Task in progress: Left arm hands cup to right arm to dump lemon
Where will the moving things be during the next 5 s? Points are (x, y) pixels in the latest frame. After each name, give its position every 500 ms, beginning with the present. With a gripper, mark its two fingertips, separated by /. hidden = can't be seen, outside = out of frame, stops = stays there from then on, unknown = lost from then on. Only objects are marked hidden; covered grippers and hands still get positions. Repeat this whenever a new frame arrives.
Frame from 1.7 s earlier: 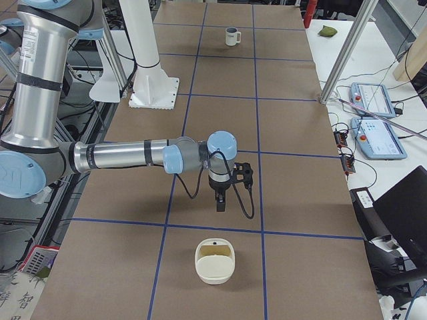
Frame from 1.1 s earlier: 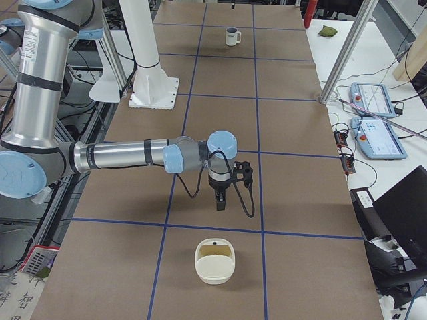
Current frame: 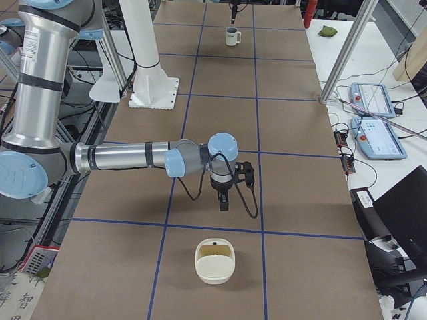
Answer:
white mug: (232, 37) (232, 37) (235, 37) (240, 36) (245, 37) (251, 47) (255, 58) (258, 66) (258, 69) (256, 71) (253, 73)
robot's left gripper: (233, 20)/(232, 25) (231, 25)/(230, 31) (231, 31)/(230, 34) (232, 31)/(232, 31) (243, 31)/(243, 31) (249, 40)/(249, 41) (251, 52)/(252, 52) (253, 59)/(253, 60) (253, 62)/(253, 63) (254, 67)/(255, 68) (252, 69)/(253, 69)
robot's right gripper: (220, 187)/(223, 208) (220, 187)/(223, 208) (220, 188)/(222, 209) (224, 183)/(229, 203) (230, 180)/(237, 199) (238, 161)/(245, 180) (242, 135)/(249, 153) (242, 118)/(250, 133) (233, 99)/(241, 112) (228, 85)/(235, 96) (228, 78)/(233, 88)

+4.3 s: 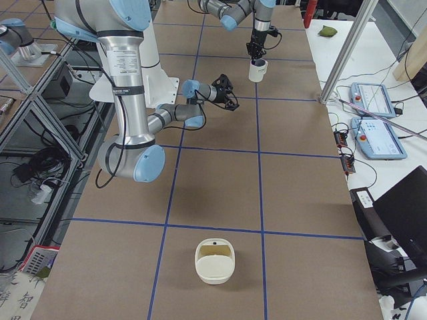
white mug: (258, 71) (254, 73) (251, 74) (247, 76) (244, 77) (241, 78) (237, 80) (233, 81) stops
robot's left gripper: (254, 66)/(255, 66) (253, 69)/(253, 69) (248, 68)/(249, 68) (242, 68)/(243, 69) (239, 70)/(239, 70) (234, 72)/(234, 72) (231, 73)/(231, 73) (228, 74)/(229, 75) (228, 75)/(228, 75) (227, 75)/(228, 75) (224, 70)/(231, 75)
robot's right gripper: (230, 89)/(237, 101) (228, 79)/(233, 89) (230, 78)/(235, 87) (232, 77)/(236, 87) (232, 77)/(236, 87) (232, 79)/(236, 89) stops

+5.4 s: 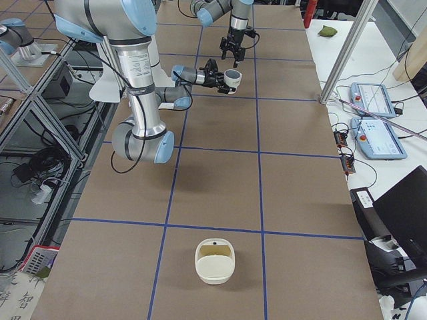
white mug: (232, 81) (243, 84) (248, 102) (251, 122) (254, 141) (249, 168) (237, 194) (231, 209) (230, 217) (226, 220) (222, 223)
yellow-green lemon: hidden hidden hidden hidden (253, 148) (246, 171) (234, 194) hidden hidden hidden hidden
robot's right gripper: (234, 79)/(237, 89) (244, 82)/(247, 93) (258, 100)/(260, 113) (263, 117)/(264, 131) (259, 136)/(259, 152) (252, 165)/(252, 184) (239, 184)/(237, 205) (236, 198)/(231, 219) (239, 203)/(230, 220) (234, 211)/(225, 223) (234, 217)/(224, 222)

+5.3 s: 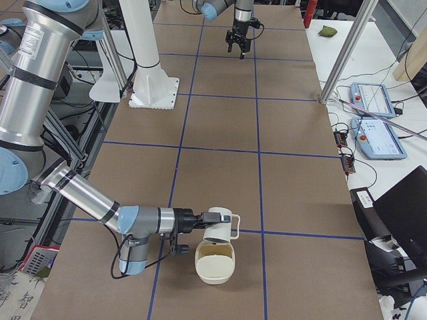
white mug: (220, 225) (218, 225) (218, 229) (218, 233) (216, 235) (214, 235) (215, 232) (227, 223) (245, 208) (263, 194) (273, 171)
robot's left gripper: (231, 52)/(242, 58) (231, 51)/(243, 57) (234, 49)/(245, 55) (234, 48)/(246, 53) (235, 46)/(247, 52) stops
robot's right gripper: (229, 222)/(219, 224) (230, 222)/(220, 220) (229, 228)/(220, 224) (229, 232)/(221, 227) (225, 235)/(218, 227) (224, 235)/(218, 225) (225, 235)/(219, 223) (234, 221)/(227, 214) (250, 202)/(241, 204) (268, 182)/(260, 196) (281, 164)/(277, 184)

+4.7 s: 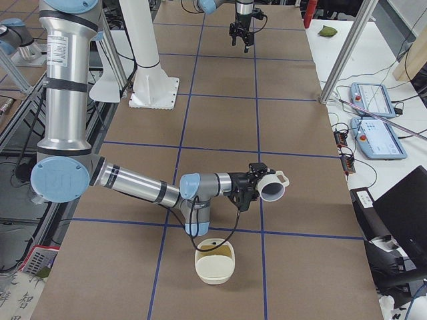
white mug: (272, 187) (275, 157) (278, 127) (278, 103) (267, 96) (258, 90) (256, 86) (254, 82) stops
robot's left gripper: (235, 45)/(246, 52) (239, 45)/(250, 51) (242, 46)/(252, 53) (247, 50)/(257, 56) (251, 53)/(261, 59) (256, 55)/(266, 62) (251, 60)/(260, 68) (247, 63)/(255, 71) (247, 65)/(254, 71) stops
robot's right gripper: (274, 173)/(268, 191) (289, 153)/(287, 172) (293, 120)/(293, 136) (278, 99)/(278, 113) (265, 95)/(266, 107) (257, 90)/(259, 100) (253, 84)/(254, 93) (254, 80)/(255, 89) stops

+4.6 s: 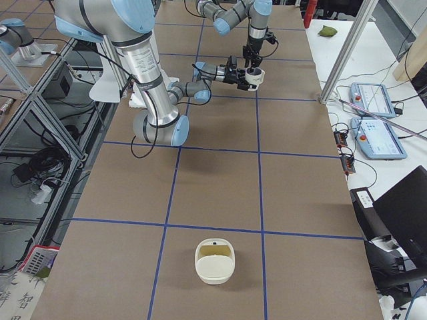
white mug: (254, 79) (254, 78) (255, 78) (255, 77) (255, 75) (256, 74) (264, 62) (260, 53) (255, 44) (250, 35) (242, 30)
robot's left gripper: (247, 67)/(252, 71) (247, 67)/(252, 71) (248, 68)/(251, 71) (249, 69)/(249, 70) (249, 68)/(250, 69) (251, 66)/(251, 66) (257, 56)/(258, 56) (261, 44)/(262, 45) (255, 35)/(256, 35) (247, 28)/(247, 29) (239, 23)/(239, 24)
robot's right gripper: (255, 78)/(257, 87) (256, 77)/(257, 86) (256, 77)/(257, 86) (255, 77)/(257, 87) (255, 76)/(257, 86) (253, 77)/(255, 87) (252, 79)/(254, 89) (253, 81)/(256, 90) (257, 90)/(262, 100) (267, 108)/(273, 119) (274, 126)/(281, 139)

